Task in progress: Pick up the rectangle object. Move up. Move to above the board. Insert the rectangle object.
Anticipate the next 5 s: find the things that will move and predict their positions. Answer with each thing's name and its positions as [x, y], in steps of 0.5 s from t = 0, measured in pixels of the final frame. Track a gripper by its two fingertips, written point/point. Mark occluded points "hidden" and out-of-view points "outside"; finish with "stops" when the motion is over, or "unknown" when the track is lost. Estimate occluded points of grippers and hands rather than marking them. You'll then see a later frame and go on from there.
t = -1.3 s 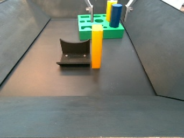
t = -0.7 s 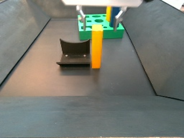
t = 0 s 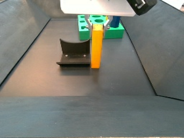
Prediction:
yellow-orange rectangular block: [97, 46] [98, 45] [98, 44] [97, 31] [96, 18] [97, 11] [100, 5] [103, 2] [100, 1] [98, 1] [96, 1]
gripper: [91, 36]/[103, 37] [93, 36]/[104, 36] [92, 34]/[104, 34] [92, 18]/[104, 18] outside outside outside outside outside outside outside

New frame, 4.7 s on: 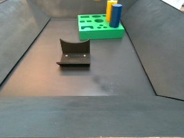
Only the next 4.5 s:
yellow-orange rectangular block: [97, 0] [95, 2] [93, 4] [90, 5] [90, 4] [87, 3] [84, 4] [83, 5] [83, 7] [83, 9]

